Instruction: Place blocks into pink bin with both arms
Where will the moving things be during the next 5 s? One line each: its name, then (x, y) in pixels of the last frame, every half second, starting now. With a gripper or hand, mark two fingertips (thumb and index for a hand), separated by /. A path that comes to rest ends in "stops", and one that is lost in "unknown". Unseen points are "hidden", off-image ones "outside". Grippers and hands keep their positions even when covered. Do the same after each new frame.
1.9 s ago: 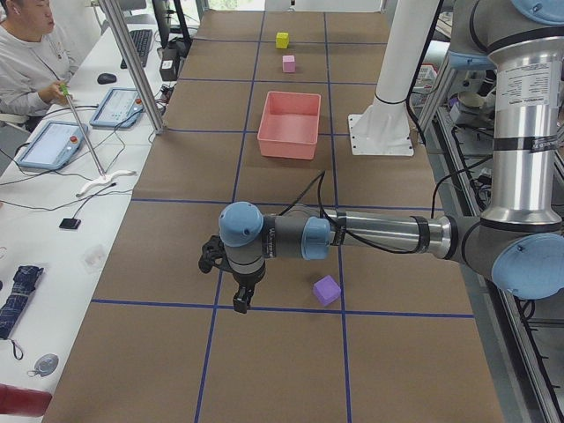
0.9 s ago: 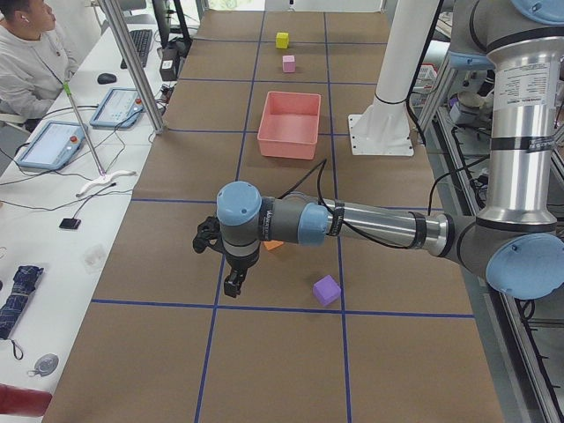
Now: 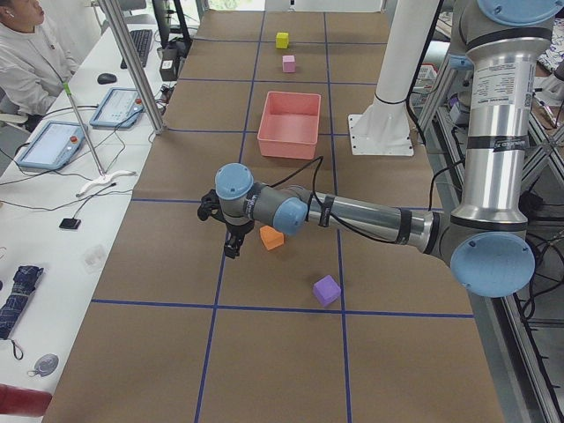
orange block: (271, 237) (271, 237) (271, 237) (271, 237) (271, 237) (271, 237) (271, 237) (271, 237) (272, 230) (274, 210) (283, 153)
hand on the left: outside outside (70, 59)/(77, 66) (102, 49)/(109, 52) (139, 37)/(148, 36) (111, 53)/(118, 55) (79, 72)/(85, 76) (63, 77)/(68, 82) (57, 81)/(62, 87) (48, 96)/(53, 101) outside
robot's left gripper: (238, 253)/(250, 229) (256, 242)/(255, 218) (271, 243)/(266, 221) (279, 245)/(273, 224) (279, 246)/(273, 225) (277, 243)/(272, 222) (277, 240)/(272, 220) (278, 244)/(273, 223) (276, 246)/(271, 228) (276, 218)/(274, 205) (279, 148)/(277, 136)

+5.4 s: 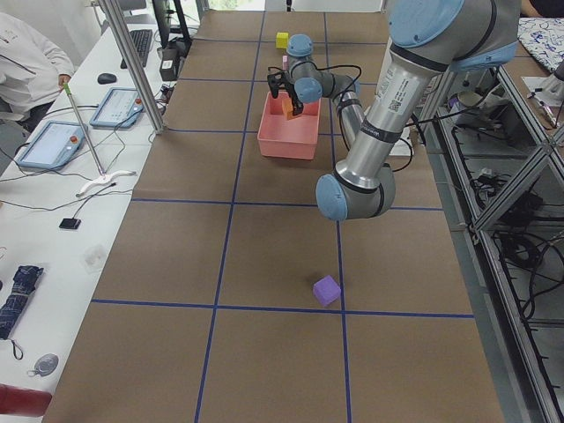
orange block: (291, 108) (295, 118) (298, 126) stops
pink block: (288, 63) (288, 63) (288, 63) (288, 63) (288, 63) (285, 60) (276, 53) (278, 63) (279, 91) (281, 112) (283, 123)
hand on the left: outside outside outside outside outside (30, 93)/(35, 98) (36, 115)/(40, 121) stops
robot's left gripper: (294, 115)/(291, 104) (301, 118)/(296, 101) (301, 118)/(296, 101) (301, 119)/(296, 102) (301, 120)/(297, 103) (296, 126)/(294, 109) (281, 165)/(288, 148) (261, 212)/(275, 194) (253, 272)/(270, 251) (276, 305)/(289, 278) (301, 304)/(299, 274)
robot's right gripper: (288, 8)/(289, 1) (283, 26)/(285, 20) (285, 50)/(287, 43) (288, 61)/(288, 53) (289, 65)/(289, 57) (286, 60)/(287, 55) (275, 52)/(278, 48) (275, 64)/(281, 59) (276, 83)/(283, 77) (271, 81)/(281, 73) (268, 70)/(276, 61)

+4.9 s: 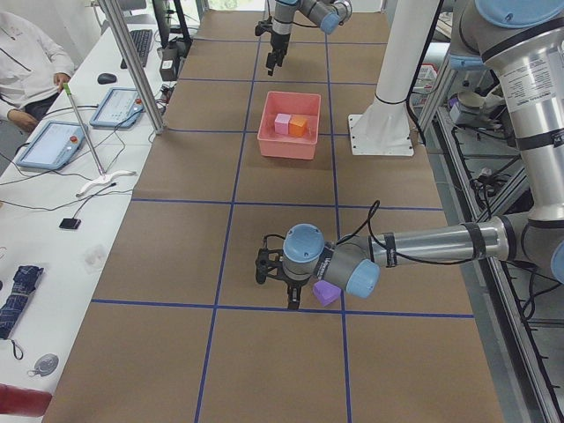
robot's left gripper: (292, 302)/(294, 272) (316, 308)/(308, 278) (308, 304)/(311, 276) (308, 304)/(324, 281) (321, 294)/(341, 275) (315, 297)/(336, 278) (312, 295)/(333, 277) (312, 297)/(333, 281) (316, 297)/(337, 280) (313, 298)/(333, 282) (315, 276)/(329, 265)
robot's right gripper: (268, 74)/(277, 65) (268, 62)/(274, 53) (269, 56)/(274, 46) (270, 54)/(275, 44) (271, 54)/(275, 44) (272, 54)/(276, 44) (273, 54)/(276, 44) (274, 53)/(277, 43) (274, 53)/(277, 43) (273, 52)/(276, 42) (270, 46)/(273, 36)

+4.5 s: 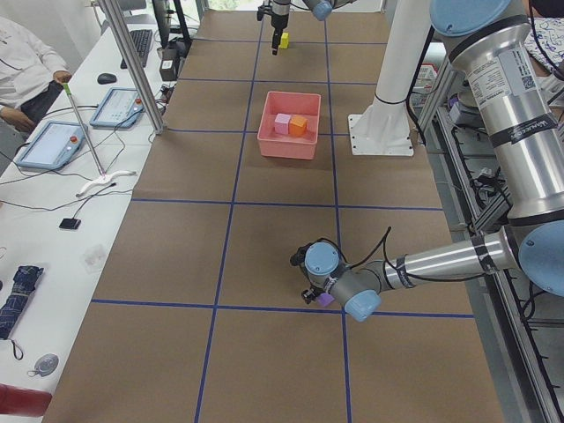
purple block: (325, 293) hidden hidden hidden hidden (279, 133) stops
hand on the left: (28, 117)/(34, 126) (24, 116)/(29, 123) (19, 115)/(23, 121) (18, 115)/(22, 120) (27, 118)/(30, 124) (36, 122)/(39, 128) outside outside outside outside (4, 114)/(7, 121)
robot's left gripper: (313, 298)/(333, 282) (316, 279)/(329, 268) (302, 235)/(313, 222) (276, 168)/(283, 154) (276, 124)/(281, 110) (287, 117)/(291, 98) stops
robot's right gripper: (273, 52)/(276, 43) (271, 46)/(274, 37) (272, 35)/(273, 26) (276, 23)/(275, 13) (280, 16)/(278, 7) (283, 15)/(281, 6) (279, 22)/(280, 14) (276, 30)/(279, 23) (278, 36)/(280, 28) (280, 39)/(282, 31) (280, 40)/(282, 34)

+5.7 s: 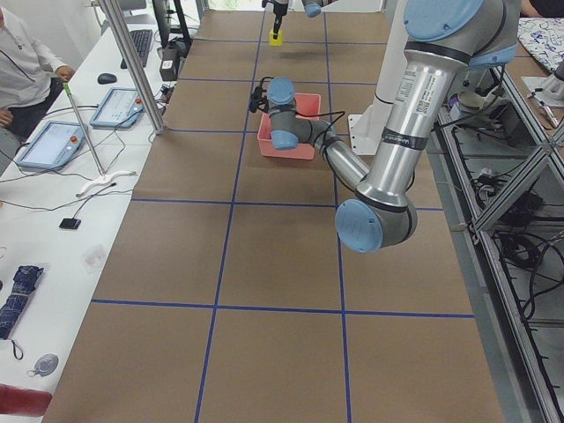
yellow block: (276, 37) (276, 46) (275, 55) (277, 68) (284, 93) (292, 118) (297, 129) (301, 131) stops
hand on the right: (62, 74)/(67, 80) (62, 73)/(68, 79) (63, 72)/(70, 77) (62, 71)/(69, 75) (58, 69)/(64, 74) (54, 68)/(59, 72) stops
robot's left gripper: (277, 131)/(284, 109) (255, 180)/(269, 160) (241, 227)/(259, 206) (239, 272)/(257, 247) (250, 305)/(262, 274) (251, 307)/(263, 276) (249, 305)/(261, 274) (248, 304)/(261, 274) (250, 307)/(261, 276) stops
robot's right gripper: (274, 36)/(275, 31) (268, 34)/(271, 30) (266, 48)/(271, 45) (272, 65)/(278, 62) (285, 82)/(291, 78) (287, 101)/(295, 95) (286, 99)/(298, 90) (271, 72)/(280, 62) (260, 40)/(264, 29) (264, 12)/(264, 2) (276, 5)/outside

